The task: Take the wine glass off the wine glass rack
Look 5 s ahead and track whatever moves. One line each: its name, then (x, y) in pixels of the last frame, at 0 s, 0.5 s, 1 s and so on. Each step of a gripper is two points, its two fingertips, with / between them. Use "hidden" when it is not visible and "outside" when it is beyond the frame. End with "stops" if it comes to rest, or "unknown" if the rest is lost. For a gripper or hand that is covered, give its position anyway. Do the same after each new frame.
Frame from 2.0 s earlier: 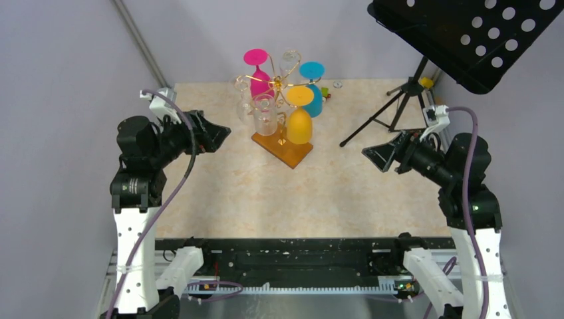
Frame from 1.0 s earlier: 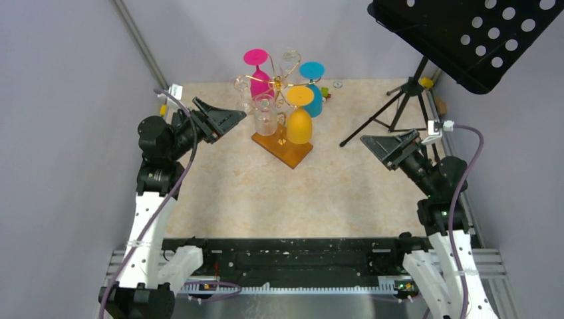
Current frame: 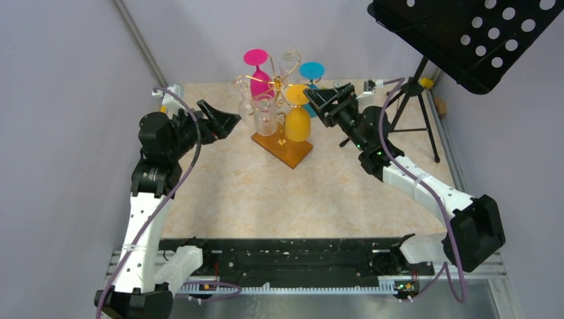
yellow wine glass: (298, 115) (299, 115) (298, 115) (305, 109) (302, 113) (293, 116) (290, 108) (298, 95) (310, 99) (323, 115) (321, 131)
robot's left gripper: (222, 121)/(239, 115) (220, 122)/(238, 117) (219, 122)/(237, 118) (220, 123)/(238, 118) (219, 123)/(237, 118) (219, 123)/(237, 118) (219, 124)/(237, 119) (219, 127)/(238, 122) (213, 126)/(234, 122) (222, 127)/(242, 126) (257, 135)/(268, 138)
robot's right gripper: (305, 90)/(310, 101) (309, 86)/(312, 94) (305, 92)/(306, 95) (311, 93)/(311, 93) (307, 97)/(307, 97) (297, 99)/(297, 99) (292, 90)/(292, 91) (300, 76)/(301, 76) (309, 79)/(309, 80) (328, 95)/(328, 96) (339, 115)/(339, 116)

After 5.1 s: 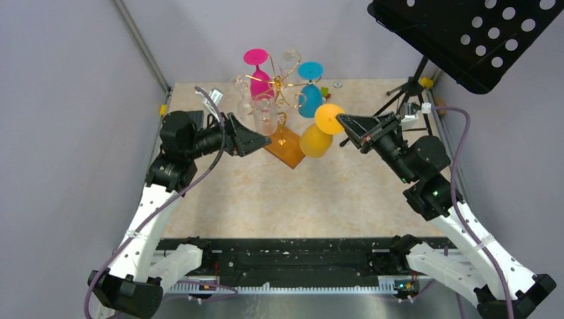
yellow wine glass: (321, 133) (308, 133) (306, 129) (302, 125) (292, 101) (240, 63) hidden (173, 122) (179, 144) (180, 159) (181, 159)
robot's left gripper: (260, 137)/(270, 139) (281, 134)/(285, 136) (286, 132)/(283, 132) (281, 129)/(279, 129) (278, 116)/(278, 116) (246, 72)/(246, 72) (194, 74)/(194, 74) (181, 114)/(181, 114) (188, 137)/(188, 137) (189, 151)/(189, 151) (180, 148)/(191, 144)
robot's right gripper: (339, 115)/(339, 115) (337, 111)/(337, 111) (345, 111)/(344, 111) (348, 108)/(347, 109) (345, 106)/(335, 115) (361, 103)/(360, 115) (363, 111)/(368, 123) (369, 114)/(375, 126) (376, 117)/(381, 128) (376, 117)/(381, 128) (368, 119)/(373, 129)

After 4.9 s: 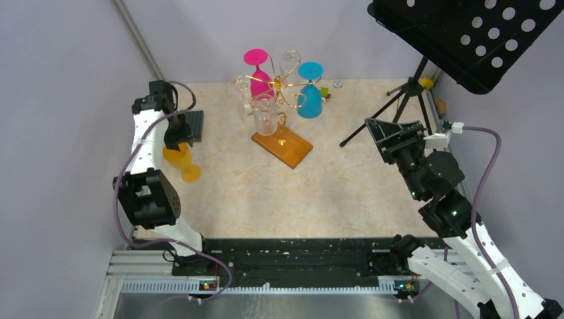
robot's left gripper: (181, 149)/(191, 145) (173, 132)/(196, 122) (205, 102)/(217, 90) (218, 90)/(217, 79) (226, 86)/(225, 77) (230, 84)/(230, 77) (227, 89)/(229, 80) (231, 87)/(231, 79) (235, 89)/(235, 84) (235, 87)/(235, 87) (234, 84)/(234, 84)
robot's right gripper: (368, 118)/(373, 129) (359, 117)/(366, 130) (336, 117)/(343, 127) (336, 122)/(340, 132) stops

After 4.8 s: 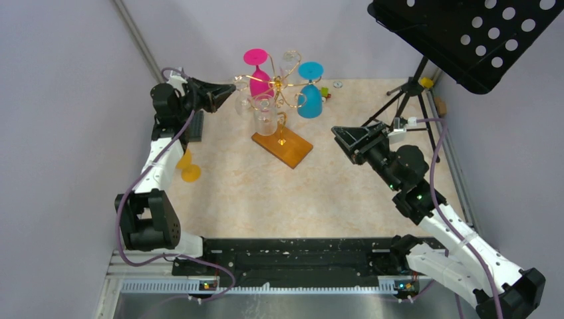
clear wine glass: (243, 97) (243, 90) (251, 89) (244, 94) (232, 98) (232, 96) (245, 107) (259, 122) (271, 135) (274, 145) (285, 143)
robot's left gripper: (234, 86)/(234, 86) (233, 79)/(233, 79) (242, 75)/(242, 75) (240, 85)/(240, 85) (226, 91)/(226, 91) (218, 90)/(218, 90) (221, 100)/(221, 100) (240, 124)/(240, 124) (253, 131)/(253, 131) (255, 133)/(254, 131) (256, 127)/(253, 117)
robot's right gripper: (334, 127)/(337, 135) (338, 125)/(340, 134) (342, 126)/(344, 135) (342, 121)/(346, 135) (333, 121)/(336, 133) (311, 122)/(311, 127) (292, 112)/(295, 102) (260, 136)/(263, 111) (261, 146)/(261, 129) (261, 141)/(261, 140) (281, 128)/(281, 127)

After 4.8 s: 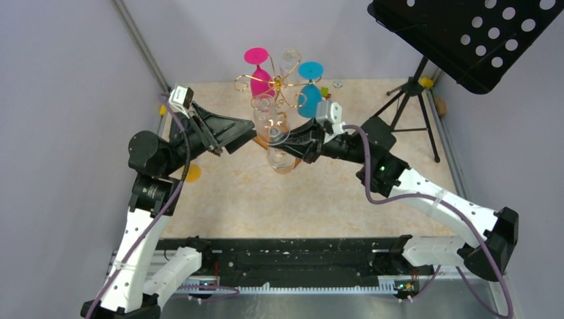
clear wine glass: (279, 150) (296, 129) (303, 115) (295, 113) (293, 111) (291, 109) (289, 108) (287, 109) (286, 105) (266, 87) (216, 71)
robot's left gripper: (256, 130)/(252, 122) (256, 125)/(254, 116) (263, 130)/(257, 122) (268, 131)/(259, 125) (266, 120)/(263, 118) (266, 113)/(265, 111) (265, 109)/(264, 108) (265, 107)/(265, 107) (266, 107)/(266, 106) (258, 88)/(258, 88) (205, 73)/(206, 72)
robot's right gripper: (270, 140)/(270, 139) (316, 109)/(316, 108) (316, 93)/(316, 93) (311, 92)/(311, 92) (316, 91)/(316, 90) (313, 91)/(313, 91) (312, 92)/(312, 91) (308, 95)/(308, 94) (309, 104)/(307, 95) (313, 113)/(311, 100) (320, 121)/(318, 110)

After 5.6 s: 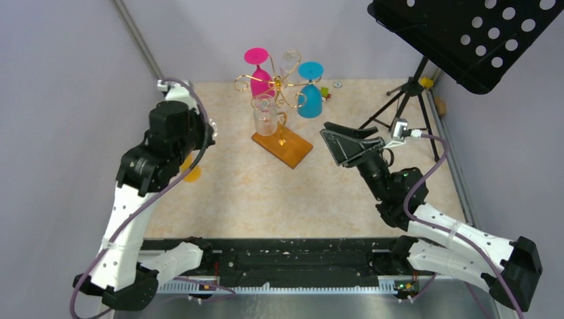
clear wine glass: (199, 129) (216, 160) (213, 170) stops
robot's left gripper: (209, 129)/(211, 129) (226, 161)/(228, 161) (221, 163)/(222, 162) (218, 161)/(223, 159) (205, 146)/(225, 141) (205, 138)/(230, 132) stops
robot's right gripper: (323, 129)/(326, 122) (329, 132)/(332, 126) (326, 132)/(329, 128) (320, 130)/(324, 129) (296, 122)/(307, 126) (272, 119)/(281, 124) (267, 107)/(271, 113) (267, 104)/(271, 110) (264, 105)/(267, 109) (269, 103)/(271, 106) (269, 103)/(269, 104)

